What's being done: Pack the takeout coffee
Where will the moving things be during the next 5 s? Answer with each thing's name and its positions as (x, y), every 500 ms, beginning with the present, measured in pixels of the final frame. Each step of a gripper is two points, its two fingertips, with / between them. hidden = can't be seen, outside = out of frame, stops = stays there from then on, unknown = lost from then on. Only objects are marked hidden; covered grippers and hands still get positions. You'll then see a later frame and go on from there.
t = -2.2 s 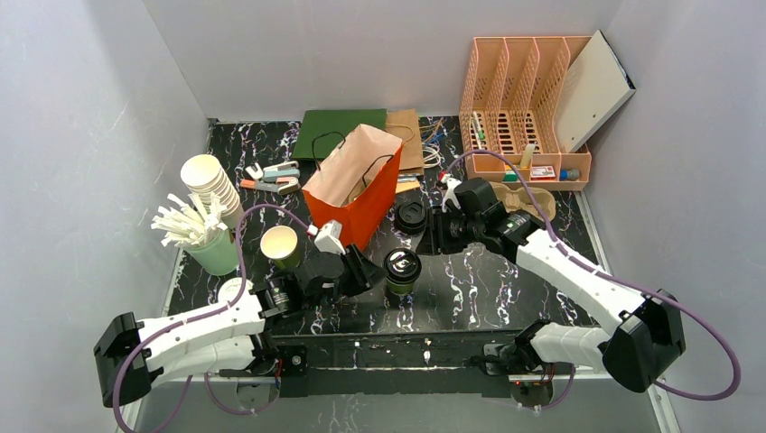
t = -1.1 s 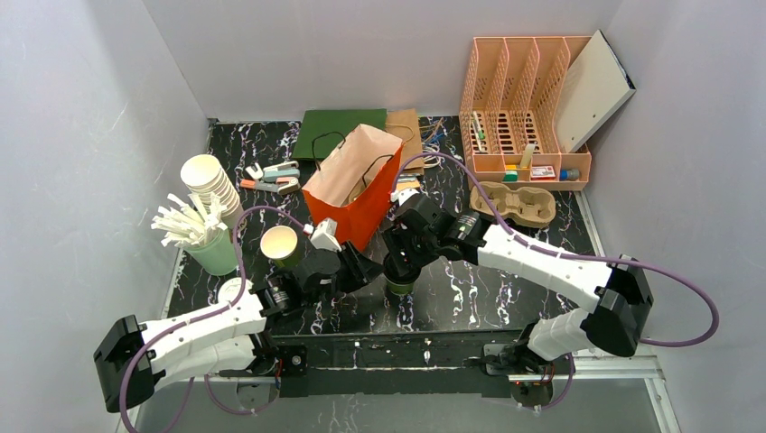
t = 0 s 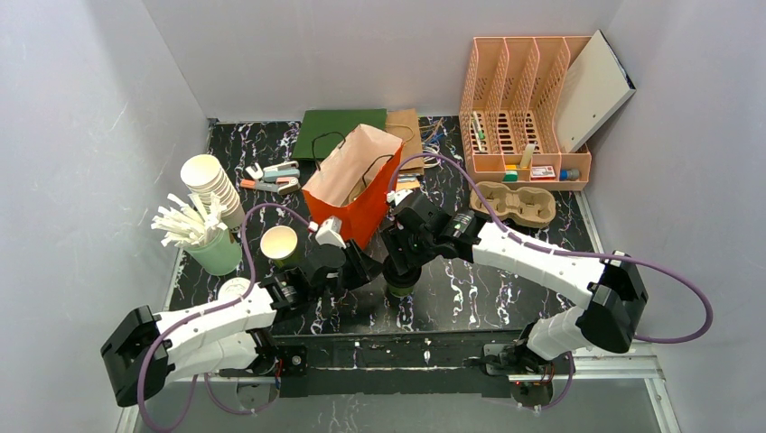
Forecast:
green coffee cup with black lid: (402, 273) (403, 273) (404, 272) (405, 272) (406, 272) (407, 272) (413, 268) stops
orange paper bag: (354, 187) (354, 187) (355, 187) (357, 187) (358, 187) (361, 184) (364, 182) (366, 183) (367, 184) (372, 181) (371, 177)
left gripper: (384, 264)/(381, 272) (386, 263)/(382, 271) (387, 262)/(382, 270) (388, 261)/(383, 269) (389, 260)/(384, 269) (388, 261)/(383, 271) (389, 257)/(383, 268) (386, 254)/(380, 266) (376, 250)/(372, 264) (383, 241)/(379, 254) (389, 237)/(384, 250)
right gripper: (391, 263)/(406, 274) (392, 263)/(407, 274) (395, 261)/(409, 271) (399, 258)/(412, 268) (399, 258)/(412, 268) (399, 259)/(412, 269) (405, 257)/(418, 267) (416, 252)/(428, 261) (426, 250)/(435, 258) (435, 259)/(444, 268) (437, 262)/(446, 271)

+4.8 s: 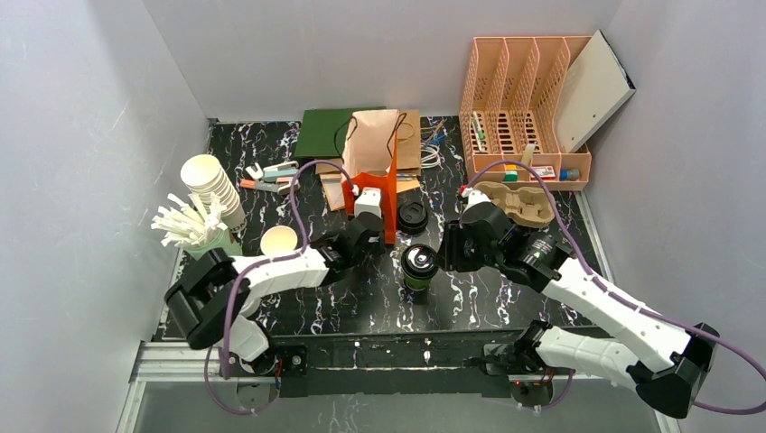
left gripper: (385, 234)/(382, 248) (395, 242)/(388, 254) (399, 246)/(391, 256) (402, 248)/(393, 258) (403, 249)/(395, 260) (403, 251)/(396, 262) (400, 260)/(393, 270) (401, 270)/(393, 278) (398, 272)/(389, 282) (401, 281)/(391, 293) (402, 280)/(393, 293)
right gripper: (437, 260)/(445, 269) (439, 267)/(448, 276) (431, 265)/(441, 274) (421, 260)/(432, 270) (413, 257)/(426, 267) stops

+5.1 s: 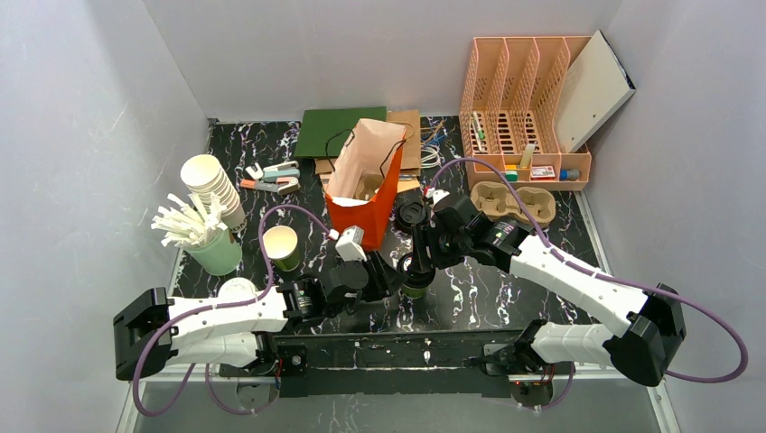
green coffee cup with black lid: (415, 274) (416, 273) (416, 272) (418, 272) (423, 272) (429, 272) (436, 269) (442, 268) (448, 270) (446, 270) (438, 271)
left gripper: (402, 279)/(393, 292) (401, 275)/(391, 288) (400, 273)/(391, 286) (401, 270)/(393, 282) (404, 268)/(396, 281) (407, 270)/(399, 284) (416, 268)/(407, 282) (423, 265)/(414, 278) (430, 260)/(421, 275) (430, 258)/(421, 272) (423, 259)/(414, 272)
right gripper: (412, 263)/(425, 273) (413, 263)/(425, 272) (415, 262)/(427, 272) (416, 262)/(428, 272) (420, 262)/(432, 271) (429, 260)/(439, 269) (442, 256)/(452, 264) (452, 254)/(462, 261) (460, 255)/(470, 262) (460, 256)/(470, 263) (452, 257)/(463, 264)

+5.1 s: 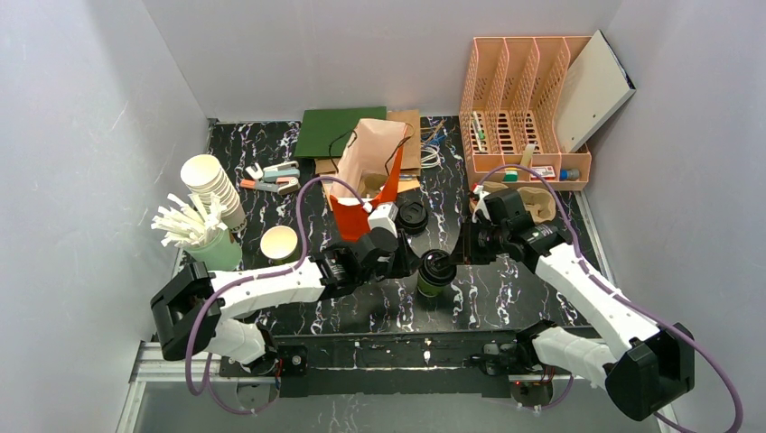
right gripper: (450, 257)/(461, 264) (445, 257)/(457, 264) (440, 256)/(452, 264) (434, 259)/(447, 268) (427, 264)/(440, 274) stops

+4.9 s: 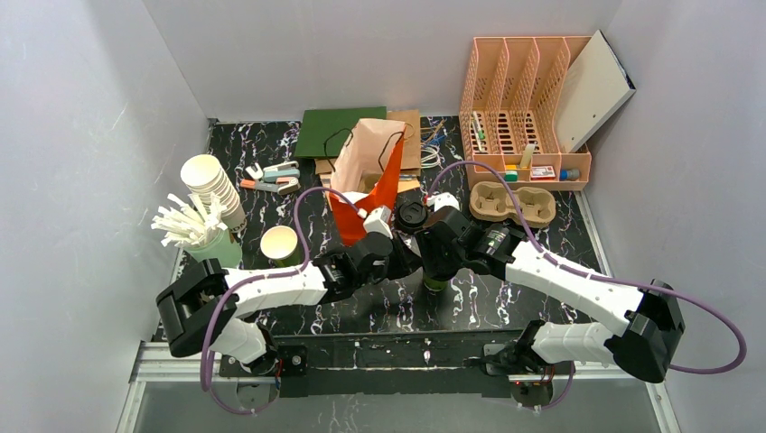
green coffee cup with black lid: (437, 268) (435, 268) (434, 272) (436, 272) (436, 270) (429, 279) (425, 279) stops
orange paper bag: (366, 182) (373, 177) (372, 178) (371, 179) (371, 179) (372, 179) (382, 175) stops
right gripper: (425, 267)/(440, 276) (422, 267)/(438, 277) (420, 270)/(436, 280) (422, 271)/(437, 281) (423, 269)/(439, 278) (417, 276)/(432, 287) (413, 276)/(428, 288) (419, 274)/(432, 286) (431, 275)/(442, 285) (440, 276)/(450, 285) (438, 278)/(449, 287)

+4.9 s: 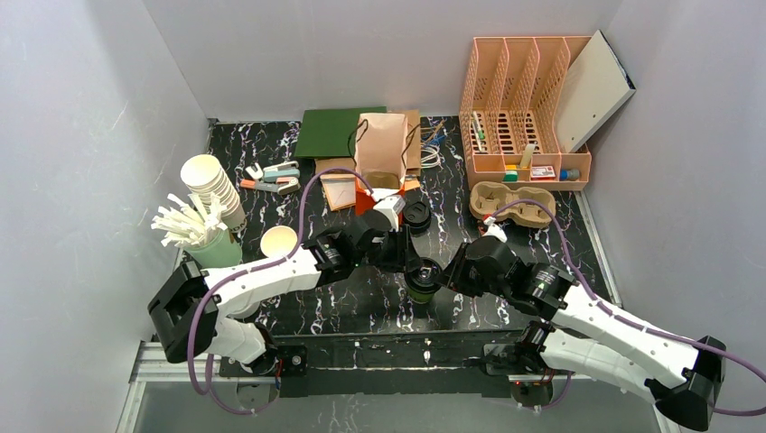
left gripper: (423, 261)/(412, 270) (423, 261)/(412, 270) (421, 262)/(410, 272) (418, 261)/(407, 273) (416, 261)/(406, 273) (416, 261)/(406, 273) (416, 258)/(406, 271) (414, 255)/(405, 270) (409, 254)/(402, 269) (403, 255)/(396, 269) (399, 257)/(393, 272)
right gripper: (438, 278)/(449, 287) (438, 278)/(449, 287) (436, 278)/(446, 288) (432, 279)/(442, 288) (427, 278)/(438, 287) (425, 278)/(436, 287) (430, 273)/(440, 283) (430, 268)/(440, 278) stops

